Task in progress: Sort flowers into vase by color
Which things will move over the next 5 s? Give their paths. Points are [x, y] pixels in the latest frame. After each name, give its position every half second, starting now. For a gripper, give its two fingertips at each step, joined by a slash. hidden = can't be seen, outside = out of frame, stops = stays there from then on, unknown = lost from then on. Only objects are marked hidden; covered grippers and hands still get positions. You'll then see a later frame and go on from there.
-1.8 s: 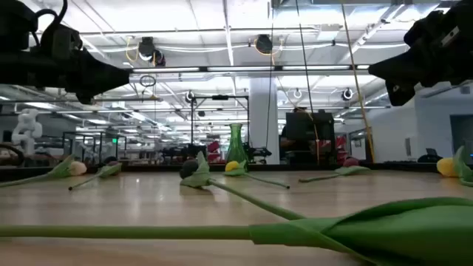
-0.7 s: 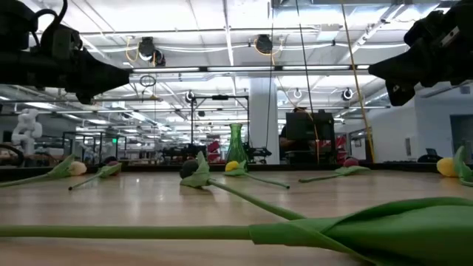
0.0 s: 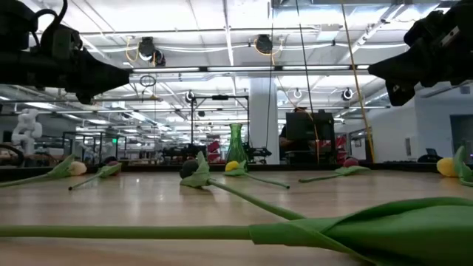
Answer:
robot's right gripper: [368, 71]/[368, 71] [363, 58]/[363, 58] [346, 77]/[346, 77] [277, 66]/[277, 66] [243, 74]/[243, 74] [243, 77]/[243, 77] [245, 122]/[245, 122] [234, 140]/[248, 144] [233, 161]/[248, 163] [238, 189]/[249, 189] [232, 173]/[232, 173]

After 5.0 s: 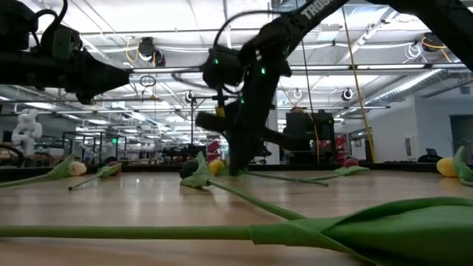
yellow tulip: [251, 174] [238, 59] [244, 58] [249, 58] [246, 59] [241, 60] [237, 64] [236, 84] [234, 103] [234, 111] [235, 111]
robot's right gripper: [232, 173]/[232, 173] [219, 53]/[219, 53] [261, 57]/[261, 57] [253, 46]/[253, 46] [239, 32]/[239, 32] [237, 46]/[237, 46] [233, 57]/[233, 57] [228, 82]/[228, 83] [229, 92]/[231, 96] [251, 88]/[255, 91] [281, 78]/[284, 81]

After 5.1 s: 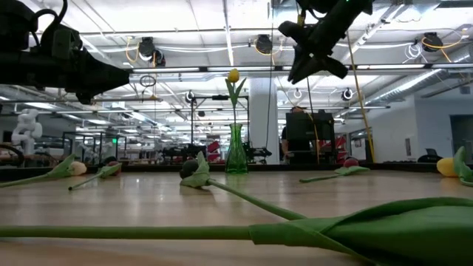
robot's left gripper: [129, 82]/[128, 77] [129, 82]/[128, 77] [128, 80]/[127, 69] [129, 68]/[127, 56] [125, 69]/[127, 59] [113, 95]/[122, 89] [104, 132]/[117, 129] [99, 166]/[114, 165] [97, 180]/[100, 181] [130, 149]/[130, 149] [159, 24]/[159, 24]
robot's right gripper: [288, 81]/[290, 83] [313, 91]/[316, 92] stops

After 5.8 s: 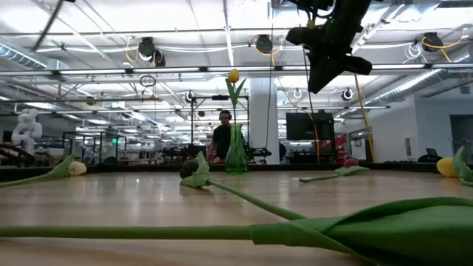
robot's left gripper: outside outside outside outside outside outside outside outside outside outside [33, 60]/[26, 42]
robot's right gripper: [310, 92]/[313, 93] [308, 107]/[312, 109] [308, 104]/[312, 105] [309, 103]/[313, 104] [309, 103]/[312, 104] [309, 103]/[312, 104] [308, 103]/[312, 104] [302, 100]/[305, 102] [300, 99]/[303, 101] [293, 96]/[296, 98] [281, 90]/[284, 92]

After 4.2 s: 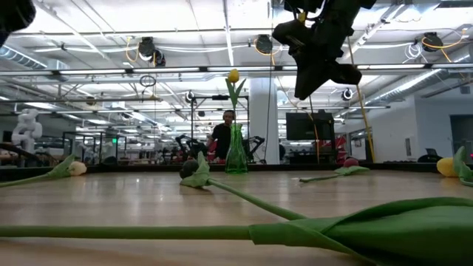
pinkish-red tulip: [341, 171] [341, 171] [341, 171] [341, 171] [341, 171] [341, 171] [340, 172] [340, 171] [333, 143] [322, 103] hidden
robot's left gripper: outside outside [33, 61]/[27, 44] [18, 67]/[11, 50] [18, 67]/[11, 51] [48, 40]/[42, 18] [55, 31]/[50, 8] [55, 31]/[50, 8] [56, 32]/[51, 10] [75, 32]/[71, 16] [87, 19]/[83, 2]
robot's right gripper: [297, 98]/[300, 100] [290, 95]/[293, 97] [278, 87]/[281, 90] [280, 90]/[284, 93] [326, 111]/[332, 111] [332, 144]/[348, 142] [342, 172]/[361, 167] [345, 187]/[357, 185] [332, 156]/[333, 156] [308, 63]/[308, 63] outside

